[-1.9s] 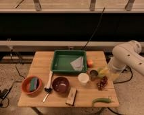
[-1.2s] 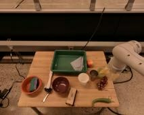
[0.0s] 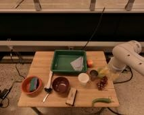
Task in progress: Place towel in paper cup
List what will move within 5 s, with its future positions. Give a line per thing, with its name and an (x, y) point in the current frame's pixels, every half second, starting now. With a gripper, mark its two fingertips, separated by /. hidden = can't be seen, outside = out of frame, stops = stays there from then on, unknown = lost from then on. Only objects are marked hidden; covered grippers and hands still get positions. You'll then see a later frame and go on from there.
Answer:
gray towel: (77, 64) (77, 64) (77, 64) (77, 64) (77, 64) (77, 64) (77, 64) (77, 65) (78, 64) (79, 62) (82, 61)
robot's right gripper: (111, 82)/(107, 69) (110, 81)/(107, 68) (102, 72)/(98, 60) (89, 65)/(85, 55) (81, 68)/(77, 59) (78, 70)/(74, 62) (77, 72)/(73, 64) (76, 72)/(73, 67) (75, 69)/(74, 69) (76, 66)/(75, 65) (78, 63)/(77, 62)

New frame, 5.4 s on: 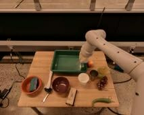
gray towel: (83, 61) (84, 67) (84, 70) (84, 72) (84, 73) (84, 75) (83, 78) stops
robot's right gripper: (80, 62)/(80, 62) (82, 68)/(82, 67) (82, 74)/(82, 73) (83, 73)/(82, 72) (83, 74)/(82, 73) (82, 78)/(81, 77) (81, 79)/(80, 78) (80, 79)/(79, 78) (80, 81)/(77, 76) (84, 83)/(76, 71) (86, 83)/(77, 70)

